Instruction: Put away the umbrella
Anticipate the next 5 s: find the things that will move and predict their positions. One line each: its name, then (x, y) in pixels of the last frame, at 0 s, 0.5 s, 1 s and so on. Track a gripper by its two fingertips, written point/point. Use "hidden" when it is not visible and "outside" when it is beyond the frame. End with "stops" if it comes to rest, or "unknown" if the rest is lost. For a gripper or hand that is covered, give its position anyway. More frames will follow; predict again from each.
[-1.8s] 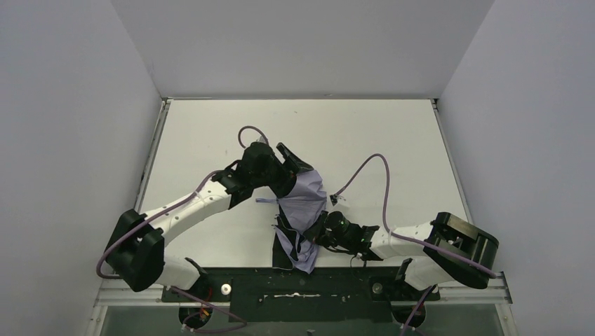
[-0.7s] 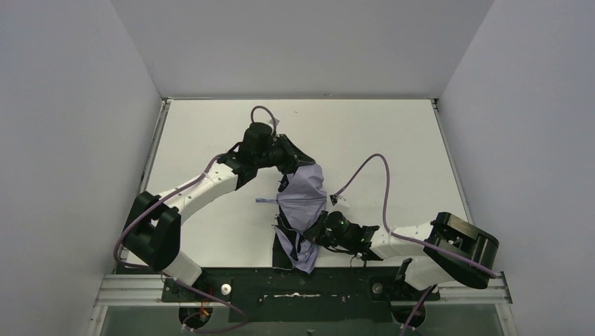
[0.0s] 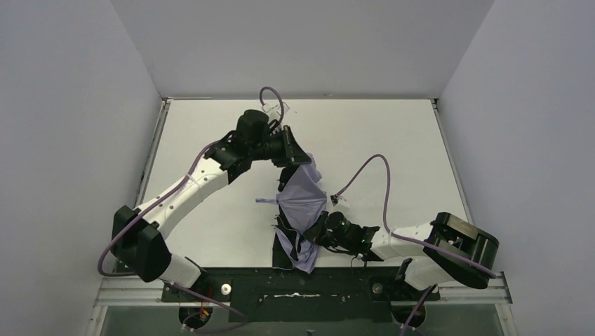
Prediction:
lavender and black folding umbrella: (299, 214) (302, 225) (302, 229) (301, 234) (302, 232) (306, 227) stops
robot's left gripper: (311, 160)/(312, 160) (315, 224)/(316, 225) (310, 245)/(311, 246) (302, 254)/(303, 254) (301, 255)/(302, 255) (316, 243)/(317, 243) (320, 239)/(321, 240) (319, 240)/(319, 240) (311, 236)/(318, 238) (282, 232)/(295, 237) (273, 232)/(284, 236)
robot's right gripper: (304, 234)/(306, 235) (316, 234)/(319, 235) (330, 221)/(333, 221) (310, 219)/(312, 219) (307, 226)/(316, 228) (314, 215)/(320, 217) (314, 214)/(319, 215) (312, 217)/(316, 217) stops

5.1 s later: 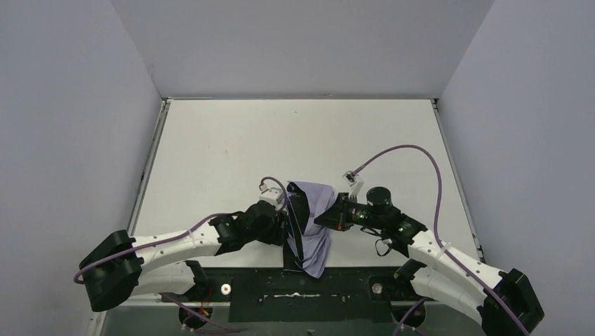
robot's right gripper: (314, 221)/(315, 220) (306, 243)/(311, 240) (313, 262)/(320, 258) (317, 273)/(328, 267) (320, 268)/(336, 260) (335, 241)/(343, 239) (330, 259)/(336, 256) (317, 273)/(326, 266) (328, 202)/(351, 193) (336, 169)/(357, 160) (339, 164)/(357, 150)

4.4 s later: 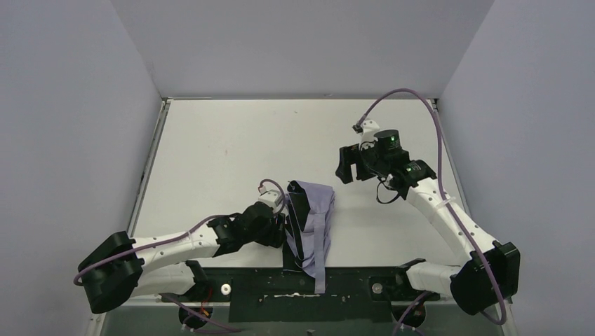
robot's left gripper: (273, 232)/(285, 236) (275, 230)/(287, 234) (276, 229)/(289, 233) (275, 230)/(287, 234) (275, 224)/(287, 229) (276, 227)/(288, 232) (275, 226)/(287, 230) (259, 216)/(272, 219) (237, 192)/(256, 192) (246, 181)/(268, 187) (269, 192)/(287, 204)
robot's right gripper: (336, 173)/(358, 165) (339, 166)/(356, 152) (340, 160)/(359, 144) (320, 179)/(334, 163) (323, 185)/(334, 165) (317, 208)/(320, 188) (314, 227)/(317, 206) (312, 229)/(314, 210) (311, 220)/(311, 210) (310, 214)/(308, 205) (311, 211)/(311, 202)

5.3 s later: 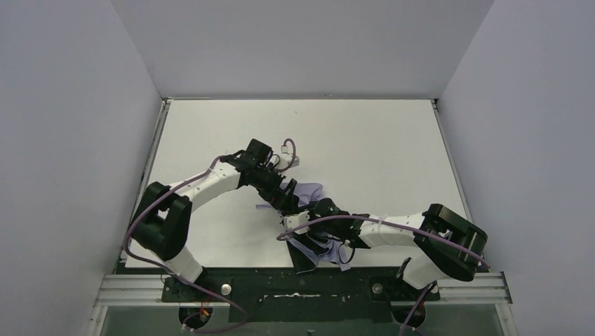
lavender and black folding umbrella: (310, 226) (310, 226) (310, 227) (312, 225) (311, 220) (309, 217) (309, 217) (309, 217) (307, 213) (305, 209) (306, 208)
robot's left gripper: (278, 197)/(293, 210) (287, 205)/(298, 218) (288, 212)/(292, 219) (287, 208)/(291, 215) (287, 200)/(290, 208) (288, 199)/(290, 207) (288, 199)/(290, 207) (287, 198)/(290, 207) (286, 195)/(288, 204) (284, 190)/(287, 199) (285, 188)/(288, 197)
robot's right gripper: (311, 211)/(311, 203) (312, 211)/(312, 203) (312, 210)/(312, 201) (317, 212)/(318, 190) (328, 209)/(341, 188) (334, 213)/(355, 210) (320, 217)/(332, 215) (321, 219)/(325, 218) (319, 232)/(320, 231) (326, 242)/(327, 242) (326, 248)/(327, 248)

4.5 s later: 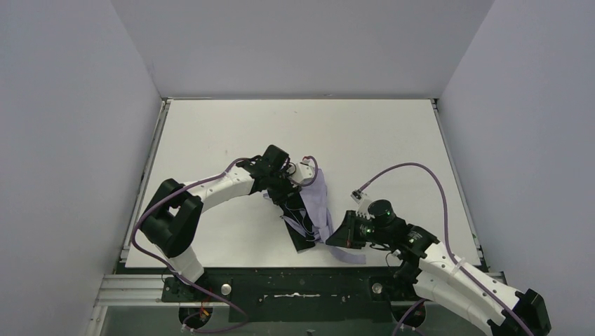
lavender and black folding umbrella: (305, 209) (306, 208) (308, 207) (309, 204) (312, 209) (315, 217) (315, 222) (315, 225) (314, 225) (312, 227) (310, 228)
robot's left gripper: (284, 190)/(287, 199) (285, 188)/(288, 197) (285, 186)/(288, 195) (288, 184)/(291, 193) (292, 186)/(294, 196) (300, 197)/(299, 207) (303, 197)/(301, 207) (304, 198)/(302, 208) (303, 199)/(301, 208) (298, 201)/(297, 211) (289, 190)/(295, 207)
robot's right gripper: (326, 242)/(328, 243) (326, 247)/(327, 248) (323, 257)/(325, 257) (332, 265)/(336, 266) (346, 219)/(360, 220) (346, 184)/(362, 181) (332, 197)/(348, 184) (327, 211)/(340, 197) (325, 218)/(335, 206) (323, 218)/(328, 212) (321, 218)/(326, 211)

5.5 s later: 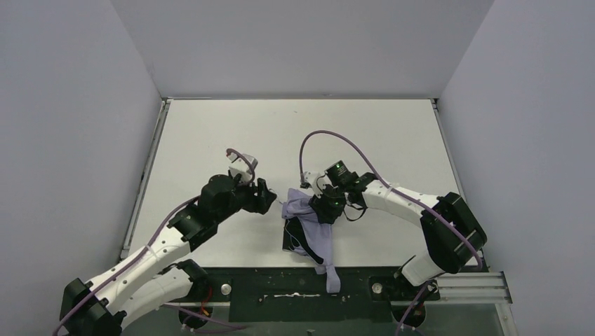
lavender and black folding umbrella: (309, 229) (309, 229) (309, 229) (309, 229) (309, 229) (310, 227) (312, 227) (317, 229) stops
robot's left gripper: (260, 188)/(276, 195) (283, 196)/(293, 196) (292, 203)/(299, 204) (297, 207)/(298, 207) (306, 218)/(306, 218) (305, 245)/(306, 247) (259, 181)/(279, 195) (272, 181)/(283, 203) (293, 190)/(298, 210) (304, 200)/(309, 216) (308, 206)/(310, 217)
robot's right gripper: (321, 220)/(325, 211) (320, 220)/(325, 211) (320, 220)/(325, 211) (320, 220)/(325, 211) (320, 219)/(325, 211) (322, 218)/(327, 209) (325, 216)/(329, 207) (331, 216)/(334, 206) stops

